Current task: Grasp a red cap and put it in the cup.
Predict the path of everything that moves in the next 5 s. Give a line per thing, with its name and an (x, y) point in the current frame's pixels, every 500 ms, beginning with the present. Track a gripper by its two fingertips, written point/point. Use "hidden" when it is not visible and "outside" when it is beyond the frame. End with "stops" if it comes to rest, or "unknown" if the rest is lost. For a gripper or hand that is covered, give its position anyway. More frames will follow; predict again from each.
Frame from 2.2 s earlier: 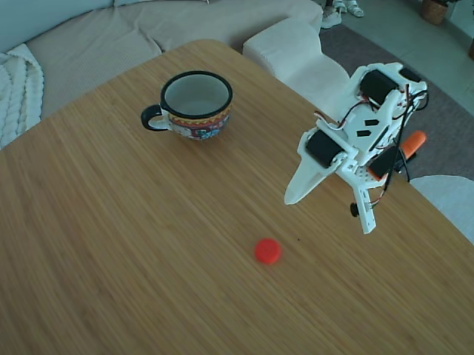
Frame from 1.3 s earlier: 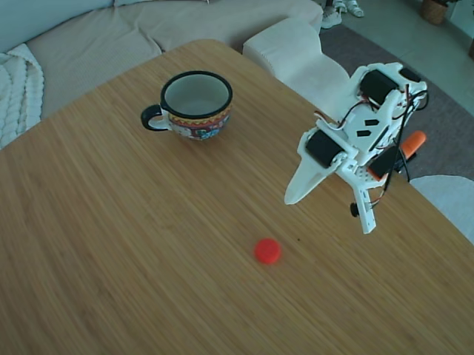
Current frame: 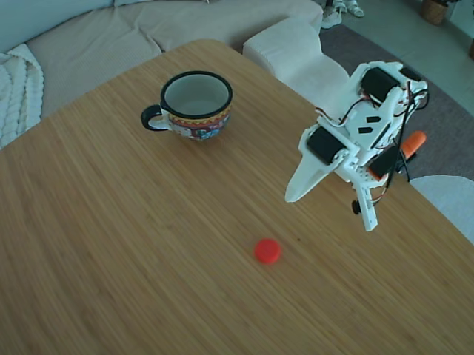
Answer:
gripper: (289, 203)/(289, 203) (289, 186)/(288, 186) (281, 189)/(280, 189) (279, 204)/(245, 221) (275, 215)/(239, 239) (275, 220)/(239, 245) (284, 220)/(251, 245) (284, 220)/(251, 244) (280, 229)/(248, 254) (283, 236)/(252, 263) (281, 240)/(251, 268)

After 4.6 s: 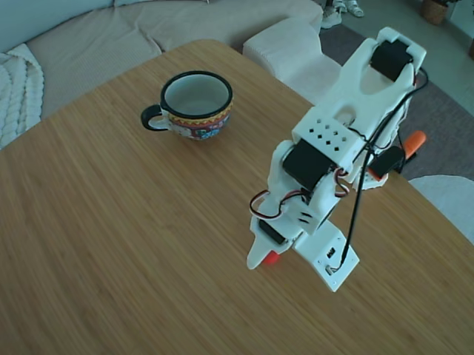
red cap: (267, 251) (267, 251) (267, 251) (267, 251) (272, 247) (269, 244) (258, 195) (260, 112) (264, 83) (244, 69) hidden
gripper: (283, 238)/(253, 266) (280, 242)/(250, 269) (280, 242)/(250, 269) (281, 242)/(251, 270) (279, 244)/(267, 256) (277, 244)/(265, 255) (263, 199)/(247, 205) (261, 117)/(246, 110) (270, 76)/(259, 64) (247, 77)/(235, 65) (208, 67)/(195, 56)

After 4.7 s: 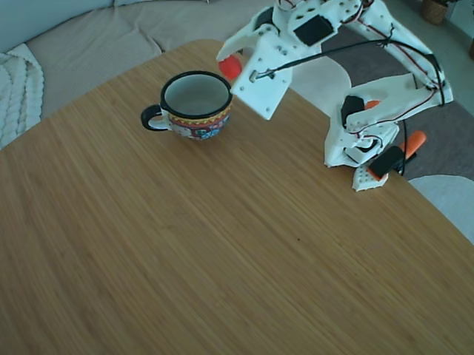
red cap: (230, 67) hidden hidden hidden hidden hidden hidden hidden hidden (189, 119) (192, 118)
gripper: (232, 75)/(219, 63) (201, 77)/(187, 68) (189, 94)/(171, 87) (195, 116)/(179, 111) (197, 109)/(180, 103) (206, 108)/(191, 101) (206, 109)/(191, 102) (192, 93)/(177, 85) (193, 76)/(179, 66) (195, 72)/(168, 54) (189, 86)/(159, 68)

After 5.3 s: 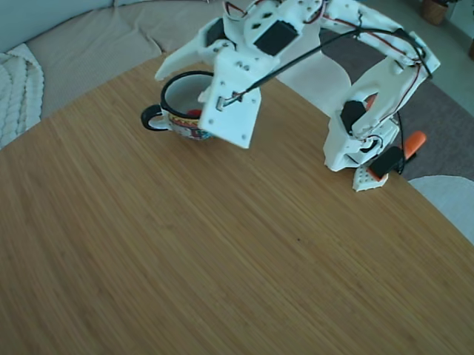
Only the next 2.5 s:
gripper: (192, 101)/(158, 81) (243, 162)/(210, 155) (269, 171)/(263, 170) (285, 185)/(285, 185) (277, 195)/(277, 195) (275, 197)/(275, 197)

